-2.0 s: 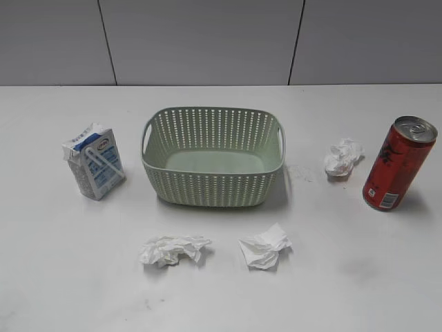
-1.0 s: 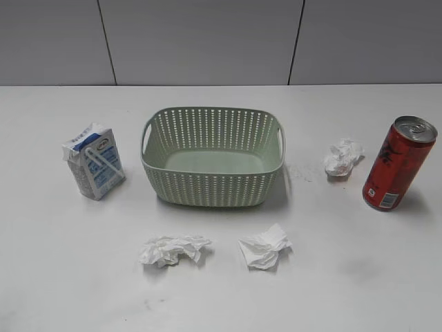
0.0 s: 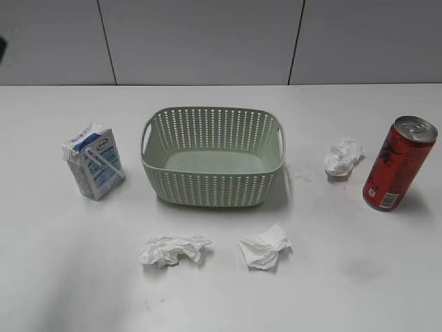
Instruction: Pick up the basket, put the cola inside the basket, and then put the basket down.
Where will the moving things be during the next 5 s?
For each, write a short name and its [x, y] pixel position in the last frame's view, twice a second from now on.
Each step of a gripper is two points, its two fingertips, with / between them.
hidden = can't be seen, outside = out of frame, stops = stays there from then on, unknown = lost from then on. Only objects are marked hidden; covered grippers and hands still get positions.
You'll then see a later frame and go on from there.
green plastic basket: [213, 156] [213, 156] [213, 156] [213, 156] [213, 156] [219, 158] [232, 157] [256, 143] [274, 152] [268, 156] [257, 168]
robot's left gripper: outside/[1, 50] [65, 20]/[105, 31] [116, 86]/[151, 95] [134, 128]/[166, 134] [140, 156]/[171, 160] [159, 161]/[161, 161] [168, 160]/[168, 160] [181, 147]/[181, 147] [189, 157]/[189, 157] [186, 155]/[186, 155] [164, 178]/[164, 178]

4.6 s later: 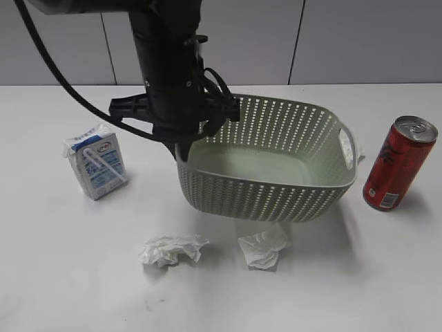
green plastic basket: [266, 158] [253, 172] [260, 167] [259, 169] [258, 170] [258, 170] [260, 170] [259, 170] [249, 165] [247, 167] [246, 170]
red cola can: [399, 163] [399, 163] [399, 163] [399, 163] [399, 163] [399, 163] [405, 157] [402, 120] [362, 56] [322, 90] [281, 133]
robot's left gripper: [184, 157]/[184, 157] [169, 177]/[169, 177] [179, 173]/[179, 173] [178, 174]/[178, 174] [177, 175]/[177, 175] [176, 175]/[176, 175] [178, 173]/[178, 173] [188, 172]/[188, 172] [176, 175]/[176, 175] [176, 176]/[176, 176] [172, 179]/[172, 179]
robot's right gripper: outside outside [411, 116]/outside [392, 135]/[440, 129] [378, 146]/[425, 142] [373, 153]/[415, 154] [378, 153]/[415, 154] [412, 102]/outside [336, 32]/[379, 24] [238, 93]/[275, 81] [239, 142]/[271, 128]

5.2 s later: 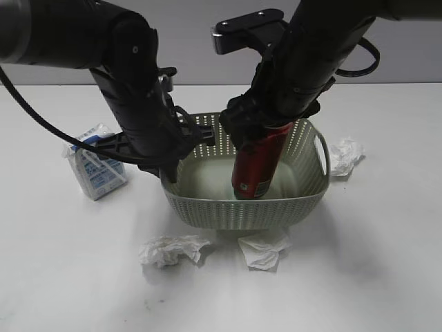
green plastic basket: [246, 171] [250, 168] [247, 175] [246, 175] [239, 141] [242, 108] [243, 118] [239, 122] stops
red cola can: [261, 154] [252, 155] [253, 176] [256, 178] [249, 133] [238, 94] [234, 107] [232, 111] stops
robot's left gripper: [174, 178]/[174, 178] [178, 176]/[178, 176] [175, 181]/[175, 181] [176, 181]/[176, 181] [176, 142]/[176, 142] [177, 117]/[177, 117] [188, 126]/[188, 126] [182, 129]/[186, 128] [169, 105]/[203, 97] outside outside
robot's right gripper: [233, 143]/[266, 130] [224, 143]/[257, 132] [238, 105]/[277, 93] [314, 48]/[359, 34] outside outside outside outside outside outside outside

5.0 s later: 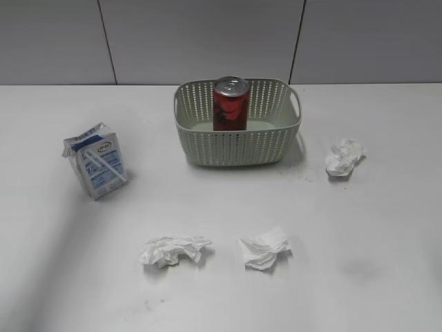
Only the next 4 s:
robot's right gripper: outside [423, 104]/outside outside outside outside outside stops

